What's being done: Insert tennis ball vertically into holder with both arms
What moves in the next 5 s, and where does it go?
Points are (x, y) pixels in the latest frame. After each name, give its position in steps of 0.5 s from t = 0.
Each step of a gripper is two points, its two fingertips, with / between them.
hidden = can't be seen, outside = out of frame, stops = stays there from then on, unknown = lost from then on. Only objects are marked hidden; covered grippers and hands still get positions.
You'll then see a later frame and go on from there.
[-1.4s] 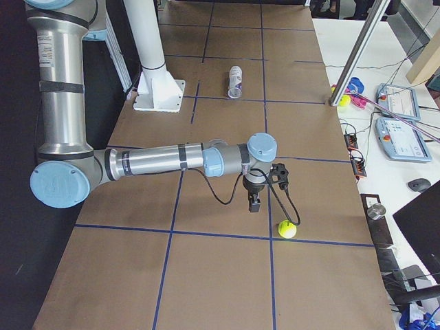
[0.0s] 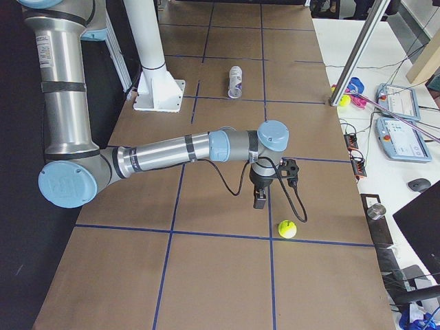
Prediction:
robot's left gripper: outside/(248, 2) outside/(248, 2) outside/(249, 2) (255, 2)/(251, 7) (261, 13)/(253, 17) (257, 39)/(246, 41) (254, 60)/(240, 63) (251, 69)/(236, 71) (247, 74)/(232, 76) (243, 81)/(228, 83) (240, 84)/(226, 86)
robot's right gripper: (255, 185)/(255, 207) (251, 187)/(252, 210) (250, 187)/(252, 209) (250, 185)/(253, 207) (250, 182)/(253, 204) (250, 181)/(253, 203) (249, 181)/(252, 202) (247, 178)/(249, 200) (246, 176)/(248, 198) stops

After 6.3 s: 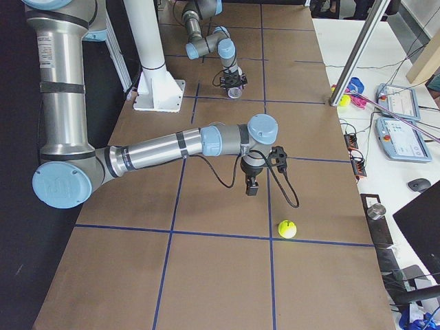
clear tennis ball can: (235, 82) (236, 82) (237, 83) (243, 81) (252, 78) (257, 76) (255, 76) (253, 76) (250, 78) (247, 80) (244, 83)
robot's left gripper: (242, 89)/(227, 91) (241, 90)/(228, 92) (241, 91)/(230, 93) (250, 90)/(239, 94) (261, 82)/(250, 88) (268, 67)/(258, 72) (265, 67)/(256, 71) (262, 67)/(253, 70) (258, 69)/(249, 73) (252, 73)/(243, 77) (251, 73)/(242, 77)
robot's right gripper: (245, 170)/(248, 192) (245, 170)/(248, 191) (245, 169)/(248, 191) (244, 168)/(248, 189) (243, 160)/(247, 181) (246, 141)/(250, 160) (256, 133)/(263, 150) (259, 133)/(267, 147) (260, 135)/(268, 149) (260, 133)/(266, 147) (257, 136)/(264, 150)

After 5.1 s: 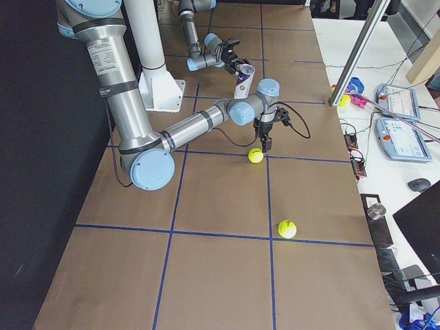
yellow tennis ball: (256, 155) (256, 155) (256, 155) (255, 136) (254, 105) (253, 75) (249, 62) (245, 61) (244, 62) (243, 63) hidden
robot's right gripper: (257, 138)/(264, 151) (254, 144)/(260, 158) (250, 149)/(257, 162) (253, 148)/(258, 157) (258, 110)/(262, 120) (253, 68)/(254, 79) (246, 55)/(246, 66) (243, 57)/(243, 68) stops

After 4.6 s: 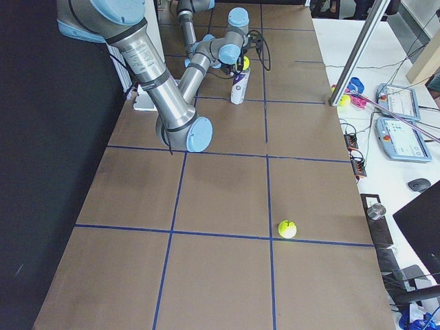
robot's right gripper: (241, 58)/(240, 70) (241, 57)/(240, 70) (242, 54)/(242, 69) (252, 69)/(251, 86) (258, 80)/(258, 96) (268, 123)/(270, 139) (276, 174)/(282, 191) (281, 204)/(288, 223) (285, 214)/(294, 232) (281, 217)/(291, 233) (280, 220)/(291, 235)

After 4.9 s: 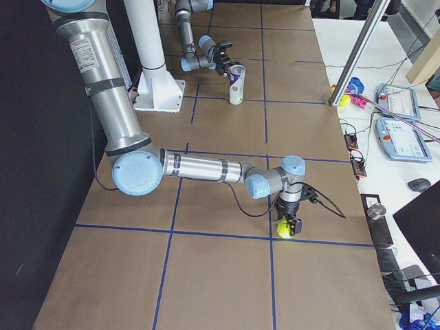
yellow tennis ball: (286, 229) (288, 221) (286, 196) (275, 143) (261, 112) (247, 81) (237, 59) (238, 62) (238, 74) (236, 89) (236, 89)
robot's right gripper: (280, 219)/(291, 235) (281, 225)/(291, 236) (285, 196)/(293, 206) (271, 126)/(274, 138) (251, 76)/(251, 88) (240, 54)/(239, 65) (238, 53)/(236, 64) (240, 56)/(239, 67) (241, 56)/(239, 68) (242, 54)/(240, 69) (251, 56)/(248, 72)

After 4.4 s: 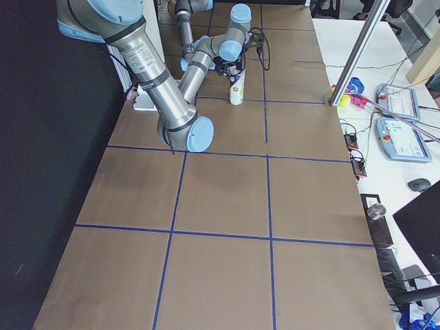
robot's left gripper: (242, 75)/(230, 79) (242, 72)/(229, 76) (239, 60)/(227, 62) (239, 49)/(227, 50) (250, 42)/(239, 45) (261, 47)/(255, 51) (273, 44)/(268, 50) (283, 33)/(280, 39) (281, 26)/(279, 33) (277, 9)/(275, 16) (271, 3)/(270, 8)
robot's right gripper: (241, 54)/(239, 69) (248, 55)/(246, 71) (261, 58)/(259, 75) (274, 76)/(272, 94) (283, 103)/(283, 121) (284, 126)/(285, 145) (281, 147)/(285, 167) (279, 155)/(283, 175) (281, 170)/(284, 191) (280, 189)/(282, 212) (274, 200)/(276, 223)

